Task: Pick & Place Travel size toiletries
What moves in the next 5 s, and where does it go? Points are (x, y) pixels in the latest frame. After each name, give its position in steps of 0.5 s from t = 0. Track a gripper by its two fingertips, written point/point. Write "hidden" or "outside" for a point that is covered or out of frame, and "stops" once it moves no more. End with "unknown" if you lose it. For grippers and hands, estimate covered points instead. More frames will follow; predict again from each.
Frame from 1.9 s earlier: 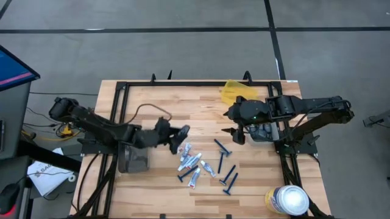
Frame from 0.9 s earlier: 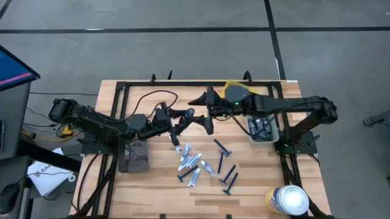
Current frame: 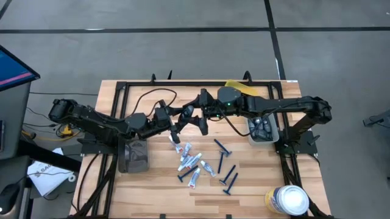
small dark toiletry bottle: (188, 112) (188, 112) (195, 113) (201, 114) (215, 116) (233, 120) (251, 123) (254, 123) (256, 123) stops
robot's left gripper: (188, 108)/(191, 116) (188, 107)/(191, 116) (187, 106)/(191, 116) (188, 110)/(191, 118) (188, 116)/(191, 124) (188, 117)/(191, 125) (188, 117)/(191, 125) (188, 117)/(191, 125) (185, 118)/(189, 127) (173, 139)/(174, 148) (176, 138)/(174, 147)
robot's right gripper: (182, 120)/(183, 108) (182, 116)/(183, 110) (182, 114)/(183, 111) (188, 113)/(188, 111) (224, 101)/(225, 98) (258, 110)/(260, 108) (255, 113)/(256, 111) (253, 115)/(255, 112) (249, 112)/(255, 103) (248, 113)/(253, 104) (251, 125)/(253, 115)

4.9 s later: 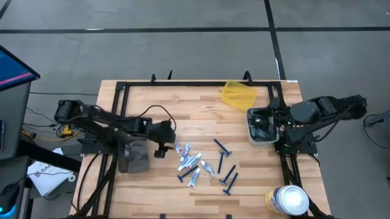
small toothpaste tube: (175, 144) (175, 144) (175, 145) (173, 144) (162, 140) (139, 147) (139, 149) (135, 153) stops
robot's left gripper: (175, 140)/(174, 148) (176, 141)/(173, 148) (175, 143)/(174, 147) (176, 142)/(175, 145) (158, 140)/(158, 143) (135, 150)/(136, 152) (135, 150)/(137, 152) (134, 151)/(137, 153) (133, 152)/(140, 157) (137, 157)/(144, 160) (158, 152)/(160, 154)
robot's right gripper: (251, 123)/(253, 113) (248, 130)/(251, 121) stops

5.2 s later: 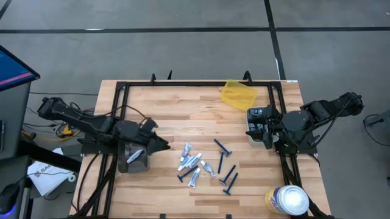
small toothpaste tube: (185, 162) (185, 162) (185, 162) (184, 162) (184, 162) (184, 162) (184, 162) (182, 161) (170, 158) (158, 154) (143, 161)
robot's left gripper: (168, 144)/(170, 148) (176, 148)/(180, 154) (178, 157)/(181, 166) (178, 157)/(181, 166) (180, 162)/(184, 170) (177, 162)/(181, 170) (178, 166)/(179, 168) (178, 168)/(179, 170) (176, 164)/(176, 166) (147, 159)/(148, 160) (131, 163)/(132, 165)

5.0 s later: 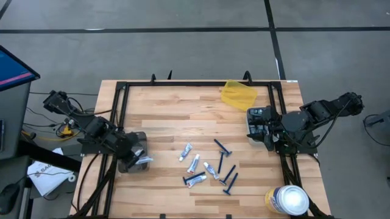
small toothpaste tube: (144, 161) (137, 160) (135, 155) (135, 151) hidden hidden (132, 153) stops
robot's left gripper: (132, 163)/(133, 164) (125, 163)/(126, 164) (124, 158)/(126, 159) (124, 156)/(126, 157) (123, 156)/(128, 161) (138, 167)/(145, 172) (165, 152)/(169, 155) (170, 155)/(175, 160) (177, 155)/(183, 161) (176, 154)/(182, 159) (176, 156)/(178, 158)

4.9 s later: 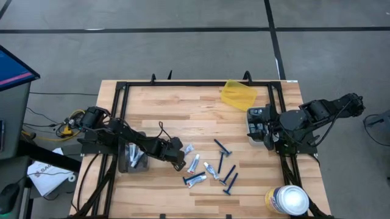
small toothpaste tube: (138, 159) (138, 159) (138, 159) (138, 159) hidden hidden hidden hidden (136, 169) stops
small toothpaste tube: (186, 151) (184, 149) (179, 150) (152, 148) (144, 150) (137, 151) hidden hidden (137, 161) stops
robot's left gripper: (176, 155)/(179, 158) (176, 157)/(177, 158) (171, 157)/(172, 158) (142, 157)/(143, 158) (125, 161)/(126, 162) (126, 162)/(128, 163) (136, 169)/(138, 170) (128, 169)/(135, 175) (129, 165)/(135, 169) (180, 141)/(184, 144) (194, 144)/(199, 149)

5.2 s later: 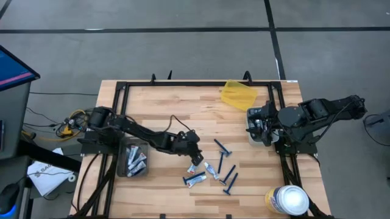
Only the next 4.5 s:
robot's left gripper: (197, 146)/(202, 151) (196, 150)/(201, 155) (194, 152)/(199, 157) (194, 155)/(194, 155) (196, 149)/(196, 155) (191, 153)/(187, 163) (191, 156)/(186, 165) (191, 155)/(186, 163) (190, 158)/(187, 163) (193, 158)/(190, 162)

